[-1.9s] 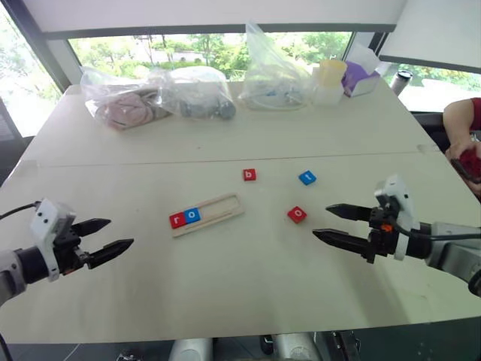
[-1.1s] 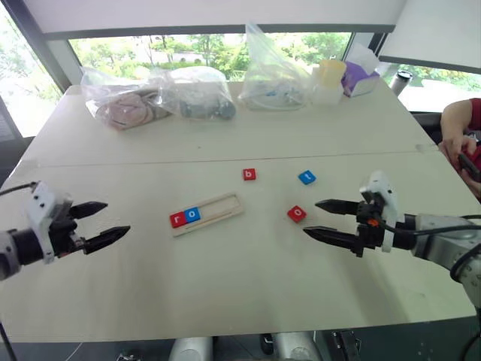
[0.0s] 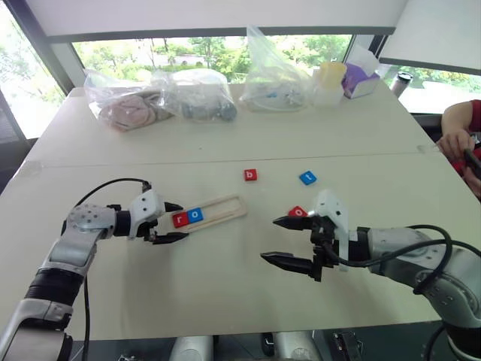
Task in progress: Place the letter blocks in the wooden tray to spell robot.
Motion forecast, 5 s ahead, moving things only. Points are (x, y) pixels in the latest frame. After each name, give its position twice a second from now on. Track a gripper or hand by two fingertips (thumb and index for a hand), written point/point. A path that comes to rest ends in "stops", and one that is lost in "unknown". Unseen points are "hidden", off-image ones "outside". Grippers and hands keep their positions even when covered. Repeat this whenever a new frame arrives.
wooden tray: (209, 215) (220, 227) (225, 229) (220, 230) (214, 230) stops
red letter r block: (180, 220) (189, 226) (195, 228) (190, 229) (184, 230) stops
blue letter o block: (195, 215) (205, 224) (211, 226) (205, 227) (200, 228) stops
red letter b block: (250, 174) (250, 174) (249, 174) (241, 174) (234, 174) (257, 188) (300, 213) (320, 226) (319, 226) (319, 225) (258, 203)
red letter o block: (298, 214) (297, 214) (296, 214) (290, 212) (283, 210) stops
blue letter t block: (307, 178) (307, 178) (306, 178) (299, 176) (292, 175) stops
left gripper: (183, 208)/(189, 234) (195, 215)/(195, 243) (201, 217)/(198, 250) (173, 199)/(182, 225) (144, 180)/(166, 201) (157, 178)/(179, 200) (187, 182)/(204, 207) (199, 192)/(208, 223) (200, 208)/(202, 247) (184, 217)/(190, 254) (163, 224)/(170, 259)
right gripper: (272, 221)/(260, 254) (289, 211)/(274, 237) (295, 211)/(279, 235) (269, 193)/(255, 210) (243, 175)/(230, 185) (262, 188)/(249, 194) (305, 214)/(290, 218) (334, 209)/(316, 217) (325, 212)/(313, 242) (317, 216)/(315, 235) (256, 194)/(254, 211)
hand on the left: (471, 148)/(460, 159) (471, 147)/(459, 157) (469, 146)/(455, 156) (460, 142)/(450, 150) (451, 138)/(444, 144) (448, 137)/(440, 144) stops
hand on the right: (479, 175)/(466, 169) (479, 175)/(466, 168) (479, 171)/(463, 167) (472, 168)/(454, 163) (464, 164)/(446, 158) (461, 160)/(443, 156) (462, 159)/(443, 157) (468, 161)/(449, 159) stops

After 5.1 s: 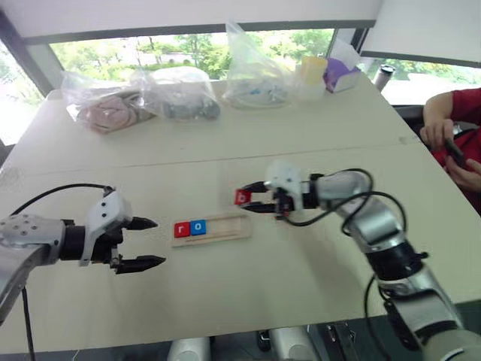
red letter b block: (243, 197) (226, 220) (219, 221) (216, 221) (216, 222) (216, 225) (216, 225) (215, 229) (218, 229) (210, 229) (211, 229)
left gripper: (159, 225)/(166, 259) (158, 230)/(169, 262) (159, 227)/(171, 260) (160, 226)/(173, 258) (160, 225)/(174, 256) (161, 224)/(174, 255) (165, 218)/(179, 249) (166, 218)/(180, 248) (171, 214)/(186, 244) (193, 198)/(207, 226) (196, 196)/(209, 225)
right gripper: (240, 189)/(239, 206) (225, 211)/(222, 227) (217, 211)/(215, 231) (214, 208)/(212, 241) (216, 212)/(215, 245) (210, 216)/(207, 249) (217, 206)/(213, 240) (214, 220)/(208, 253) (240, 165)/(222, 190) (292, 202)/(271, 214) (298, 207)/(280, 217)
hand on the left: (450, 140)/(440, 147) (458, 142)/(447, 150) (457, 142)/(446, 149) (456, 142)/(446, 149) (456, 142)/(446, 149) (458, 142)/(447, 150) (457, 142)/(446, 150) (458, 142)/(447, 150) (462, 145)/(452, 153) (448, 138)/(437, 146) (449, 139)/(439, 147)
hand on the right: (467, 160)/(449, 157) (475, 165)/(456, 161) (474, 165)/(455, 160) (473, 165)/(454, 160) (473, 165)/(454, 160) (475, 165)/(455, 161) (474, 165)/(455, 160) (475, 165)/(455, 161) (479, 170)/(460, 163) (466, 160)/(446, 156) (467, 161)/(448, 157)

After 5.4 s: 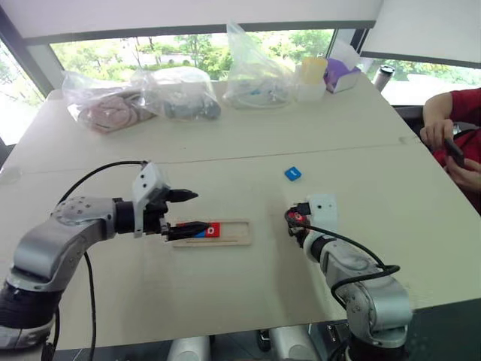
red letter o block: (298, 217) (302, 218) (297, 217) (301, 218) (273, 222) (244, 226) (228, 228) stops
blue letter t block: (292, 174) (293, 174) (288, 172) (293, 174) (293, 174) (293, 174) (293, 174) (293, 174) (294, 174) (308, 176) (301, 207)
left gripper: (198, 195)/(211, 224) (201, 199)/(212, 229) (195, 217)/(201, 250) (181, 213)/(190, 248) (178, 213)/(188, 247) (175, 213)/(186, 246) (174, 213)/(186, 246) (189, 178)/(206, 208) (197, 172)/(216, 200) (199, 177)/(216, 205) (207, 180)/(222, 210)
right gripper: (303, 212)/(288, 220) (316, 205)/(294, 211) (313, 200)/(309, 227) (295, 209)/(295, 229) (268, 213)/(267, 232) (240, 217)/(238, 236) (222, 208)/(219, 244) (276, 180)/(261, 200) (297, 167)/(280, 177) (313, 172)/(297, 178) (310, 202)/(288, 206)

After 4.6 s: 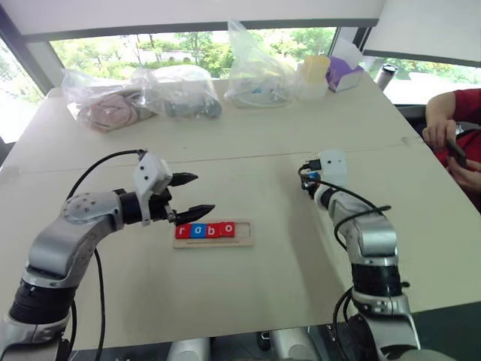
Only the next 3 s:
blue letter t block: (313, 177) (298, 215) (297, 216) (283, 218) (266, 221) (253, 225) (241, 228)
left gripper: (198, 177)/(216, 205) (210, 181)/(224, 211) (201, 210)/(210, 244) (189, 218)/(198, 252) (179, 221)/(188, 256) (181, 220)/(191, 254) (182, 220)/(193, 253)
right gripper: (318, 174)/(302, 180) (307, 209)/(284, 212) (310, 201)/(295, 225) (288, 210)/(282, 232) (266, 214)/(265, 232) (253, 217)/(252, 234) (241, 220)/(239, 236)

